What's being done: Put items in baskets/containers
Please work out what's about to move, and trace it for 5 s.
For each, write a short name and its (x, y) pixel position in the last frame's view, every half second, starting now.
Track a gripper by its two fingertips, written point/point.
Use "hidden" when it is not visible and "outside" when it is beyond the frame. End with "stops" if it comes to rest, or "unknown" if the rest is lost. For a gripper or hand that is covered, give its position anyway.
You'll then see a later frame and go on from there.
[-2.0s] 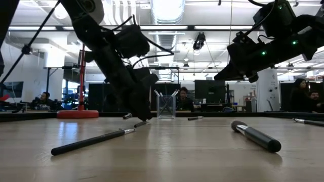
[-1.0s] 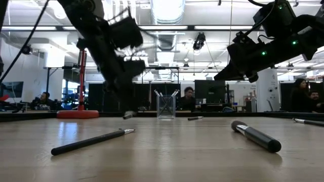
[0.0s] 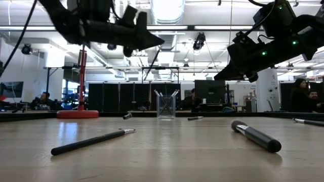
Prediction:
slim black makeup brush: (153, 63) (170, 69) (171, 79) (170, 91) (169, 100) (169, 103) stops
robot's left gripper: (162, 43)/(162, 43) (174, 55)/(174, 55) (175, 67)/(175, 67) (174, 75)/(174, 75) (172, 81)/(173, 80) (168, 73)/(168, 73) (155, 77)/(155, 77) (141, 82)/(141, 82) (130, 96)/(130, 96) (114, 104)/(114, 104) (117, 96)/(116, 93)

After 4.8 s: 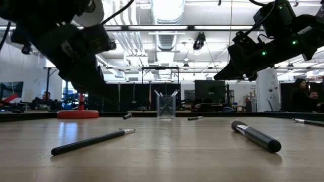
slim black makeup brush: (93, 141) (93, 141) (92, 140) (86, 138) (90, 135) (101, 134) (105, 132) (117, 111) (144, 80) (157, 115) (197, 123)
robot's left gripper: (112, 97)/(111, 96) (127, 110)/(128, 108) (123, 126)/(125, 126) (128, 125)/(131, 124) (133, 122)/(135, 120) (136, 133)/(139, 134) (143, 137)/(143, 138) (137, 112)/(137, 112) (147, 53)/(147, 52) (155, 51)/(155, 51) (138, 66)/(138, 66)
robot's right gripper: (214, 79)/(214, 79) (214, 80)/(214, 80) (214, 79)/(214, 79) (214, 79)/(214, 79) (214, 79)/(214, 79) (214, 79)/(214, 79) (214, 79)/(214, 79) (214, 79)/(214, 79) (214, 79)/(214, 79) (214, 80)/(214, 80) (208, 91)/(208, 91)

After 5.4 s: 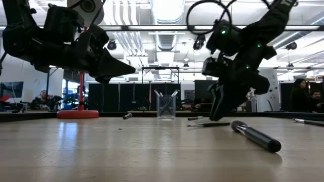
slim black makeup brush: (209, 125) (228, 127) (234, 127) (228, 126) (210, 116) (183, 82) (156, 34) (152, 28) (151, 27) (160, 28) (163, 41)
robot's left gripper: (134, 71)/(134, 71) (133, 73)/(133, 73) (133, 74)/(133, 74) (133, 74)/(133, 74) (135, 68)/(135, 68) (136, 59)/(136, 55) (135, 32)/(133, 26) (146, 9)/(144, 2) (147, 4)/(147, 3) (161, 8)/(161, 7) (167, 18)/(167, 17)
robot's right gripper: (216, 120)/(212, 120) (226, 114)/(222, 115) (255, 121)/(246, 120) (248, 127)/(244, 126) (230, 123)/(230, 123) (186, 90)/(186, 90) (164, 45)/(164, 45) (158, 36)/(158, 36) (155, 35)/(155, 35) (158, 44)/(159, 47) (191, 67)/(191, 67)

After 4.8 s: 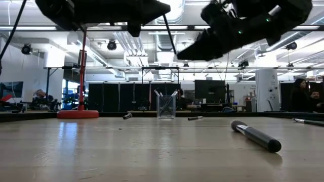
slim black makeup brush: (168, 29) (156, 59) (163, 70) (168, 82) (167, 96) (167, 101) stops
robot's left gripper: (169, 9)/(169, 9) (161, 43)/(162, 43) (167, 60)/(168, 60) (174, 72)/(174, 72) (169, 78)/(171, 78) (167, 64)/(167, 64) (145, 67)/(145, 67) (128, 80)/(128, 80) (127, 82)/(127, 82) stops
robot's right gripper: (177, 57)/(177, 58) (201, 66)/(201, 66) (202, 62)/(202, 62) (202, 64)/(202, 64) (202, 63)/(202, 63) (202, 65)/(202, 65) (213, 72)/(213, 72) (251, 84)/(251, 84) (285, 102)/(285, 102) (289, 112)/(296, 110) (296, 122)/(303, 120)

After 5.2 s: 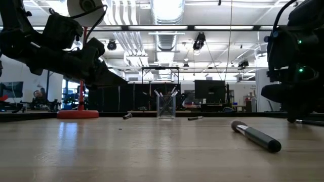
medium black makeup brush: (310, 122) (277, 112) (239, 101) (199, 89) (159, 77) (162, 89) (164, 98) (164, 102) stops
robot's left gripper: (126, 84)/(126, 84) (126, 83)/(126, 83) (122, 75)/(122, 75) (121, 77)/(121, 77) (121, 79)/(121, 79) (120, 79)/(120, 79) (120, 79)/(120, 79) (120, 79)/(120, 79) (131, 87)/(131, 87) (131, 105)/(131, 105) (123, 111)/(127, 110)
robot's right gripper: (293, 123)/(298, 122) (272, 121)/(273, 121) (205, 65)/(205, 66) (170, 52)/(171, 52) (154, 68)/(155, 68) (155, 80)/(156, 80) (156, 84)/(157, 84) (156, 84)/(159, 84) (177, 70)/(177, 70) (191, 66)/(191, 66) (192, 66)/(192, 66)

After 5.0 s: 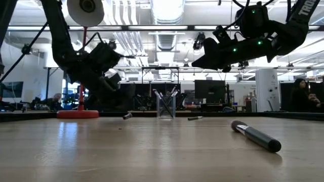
thick fluffy makeup brush: (128, 116) (134, 116) (127, 117) (118, 109) (134, 71) (144, 52) (145, 52) (155, 57) (165, 78) (165, 95) (166, 99)
robot's left gripper: (123, 111)/(127, 110) (124, 119)/(128, 119) (112, 130)/(113, 130) (107, 113)/(107, 113) (125, 74)/(126, 73) (138, 59)/(138, 58) (140, 58)/(140, 57) (133, 63)/(134, 58) (125, 63)/(125, 62) stops
robot's right gripper: (192, 66)/(192, 66) (191, 65)/(191, 65) (192, 66)/(192, 66) (191, 65)/(191, 65) (173, 60)/(173, 61) (156, 42)/(158, 49) (149, 42)/(150, 45) (155, 43)/(156, 44) (162, 67)/(163, 68) (156, 88)/(157, 88) (157, 90)/(158, 90)

